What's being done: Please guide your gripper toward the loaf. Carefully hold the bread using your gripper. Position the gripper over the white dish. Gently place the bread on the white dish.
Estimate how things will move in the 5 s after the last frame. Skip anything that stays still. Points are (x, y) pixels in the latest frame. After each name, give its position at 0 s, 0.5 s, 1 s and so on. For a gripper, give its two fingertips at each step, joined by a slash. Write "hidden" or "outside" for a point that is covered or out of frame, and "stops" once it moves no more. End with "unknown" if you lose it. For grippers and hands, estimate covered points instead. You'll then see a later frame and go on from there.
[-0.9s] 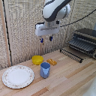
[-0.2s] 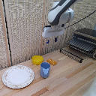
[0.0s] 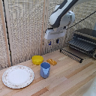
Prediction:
golden bread loaf: (52, 62) (52, 62) (52, 62) (53, 62) (53, 62) (54, 56) (51, 50) (45, 46) (35, 49) (24, 57) (21, 65)
gripper: (57, 43)/(51, 44) (57, 51)/(50, 53) (56, 57)/(50, 59) (56, 60)/(50, 62) (54, 60)/(50, 61) (54, 55)/(50, 56) (53, 47)/(49, 48) (45, 44)/(40, 45) (35, 48)/(30, 49) (25, 55)/(19, 56) (20, 64)/(14, 66)

